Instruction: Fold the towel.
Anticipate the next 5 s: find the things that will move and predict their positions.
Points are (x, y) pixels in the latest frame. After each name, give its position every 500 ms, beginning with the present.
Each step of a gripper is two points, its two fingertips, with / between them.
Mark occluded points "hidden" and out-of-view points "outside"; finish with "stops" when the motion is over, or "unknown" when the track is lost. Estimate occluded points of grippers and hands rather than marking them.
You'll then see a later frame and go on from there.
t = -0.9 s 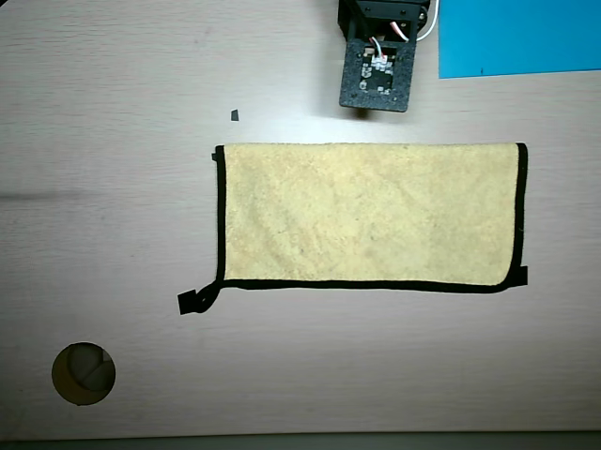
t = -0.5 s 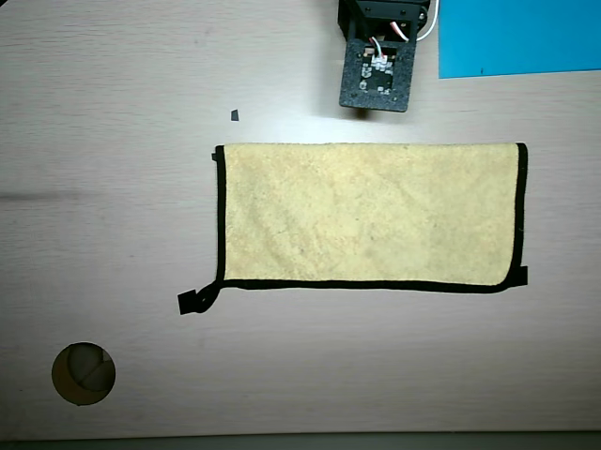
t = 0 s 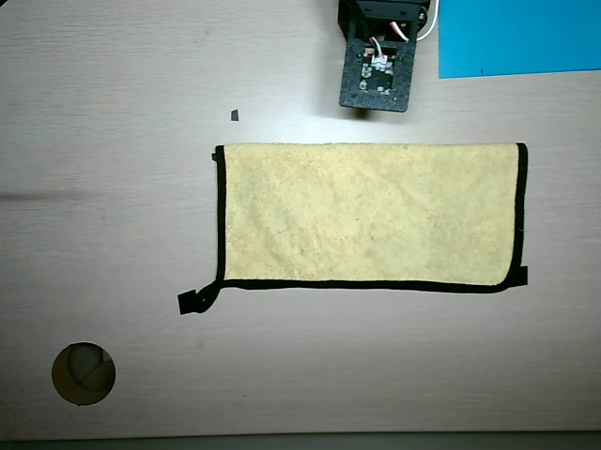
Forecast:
black robot gripper: (366, 112)/(359, 112) (366, 112)/(359, 112) (366, 112)/(359, 112) (366, 112)/(359, 112) (386, 112)/(378, 112) (358, 114)/(352, 111) (330, 115)/(325, 110) (277, 138)/(279, 130) (230, 163)/(239, 149) (219, 174)/(231, 159) (230, 171)/(234, 163)

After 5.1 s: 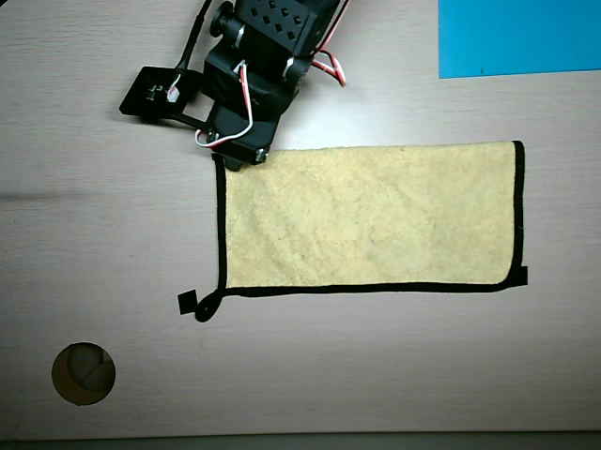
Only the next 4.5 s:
yellow towel with black trim: (370, 219) (370, 219) (369, 220) (381, 220) (394, 219) (412, 229) (448, 223) (454, 220) stops
black robot gripper: (233, 170)/(235, 163) (235, 170)/(236, 164) (241, 188)/(243, 179) (298, 188)/(293, 177) (355, 188)/(343, 176) (424, 191)/(409, 184) (505, 190)/(490, 186) (519, 185)/(503, 180) (517, 179)/(498, 174) (514, 173)/(492, 167)

